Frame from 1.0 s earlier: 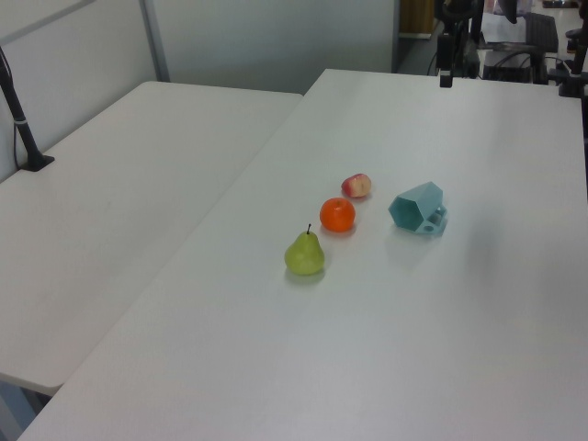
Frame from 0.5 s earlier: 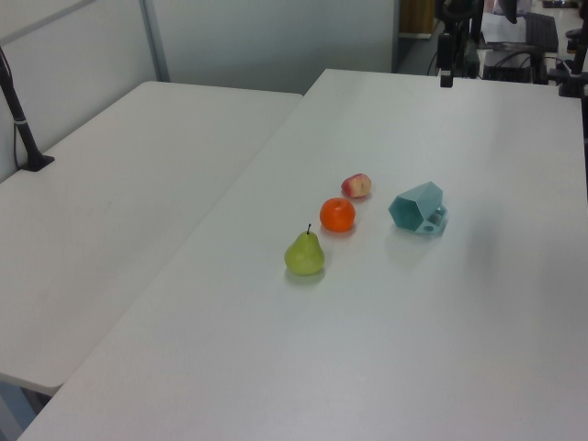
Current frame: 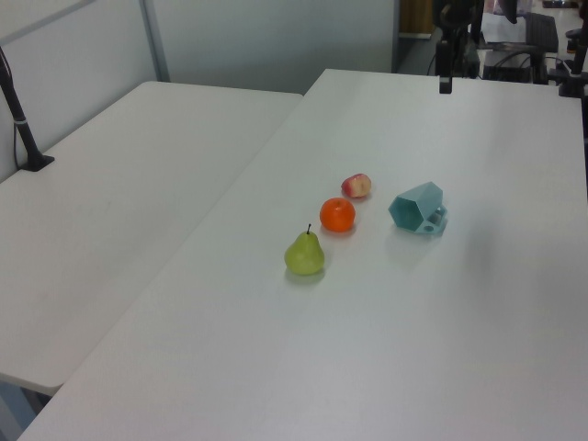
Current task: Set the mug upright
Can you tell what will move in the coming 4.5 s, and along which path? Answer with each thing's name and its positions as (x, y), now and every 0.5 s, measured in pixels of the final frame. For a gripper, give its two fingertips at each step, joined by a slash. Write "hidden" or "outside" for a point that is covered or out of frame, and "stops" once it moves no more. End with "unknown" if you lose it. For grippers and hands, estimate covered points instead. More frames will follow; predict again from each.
teal faceted mug: (418, 209) (418, 209) (418, 209) (418, 209) (423, 203) (432, 192) (437, 182) (420, 199) (406, 219) (401, 232)
robot gripper: (445, 93)/(448, 84) (419, 161)/(423, 150) (407, 208)/(413, 196) (411, 224)/(417, 212) (417, 219)/(422, 208) (426, 204)/(430, 197) (430, 191)/(432, 185) (414, 194)/(416, 188) (401, 208)/(402, 202) (398, 220)/(400, 214)

